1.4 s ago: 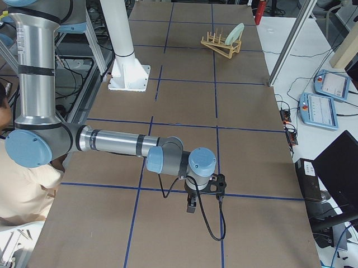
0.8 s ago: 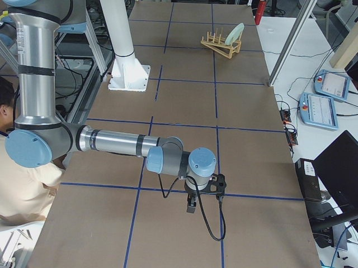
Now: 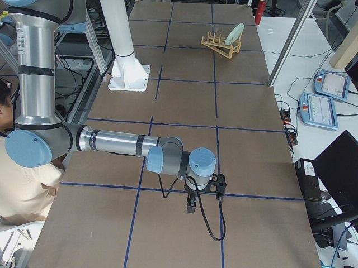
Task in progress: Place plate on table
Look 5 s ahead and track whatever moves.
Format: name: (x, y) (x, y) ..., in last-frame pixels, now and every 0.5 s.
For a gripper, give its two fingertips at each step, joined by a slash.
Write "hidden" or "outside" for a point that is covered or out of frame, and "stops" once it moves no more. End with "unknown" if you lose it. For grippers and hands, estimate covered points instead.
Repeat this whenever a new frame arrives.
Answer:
pale green plate: (234, 35) (234, 35) (234, 35) (234, 35) (234, 35) (234, 35) (234, 35) (235, 34) (234, 31) (233, 23) (228, 21)
right gripper: outside outside (227, 14)/(231, 12) (230, 19)/(234, 16) (233, 25)/(238, 21) (235, 28)/(240, 24) (236, 27)/(240, 24) (237, 25)/(240, 24) (238, 21)/(240, 20) (238, 12)/(240, 11) (234, 11)/(236, 10)

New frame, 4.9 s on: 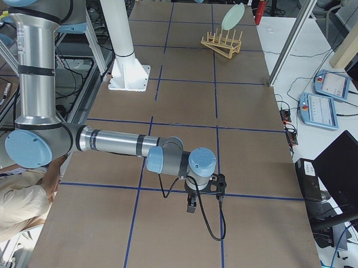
pale green plate: (233, 17) (216, 32) (201, 46) (197, 53) (193, 59) stops
right gripper: (238, 5)/(240, 4) (222, 26)/(224, 25) (208, 45)/(210, 43) (208, 42)/(210, 40) (208, 38)/(209, 36) outside outside outside outside outside outside

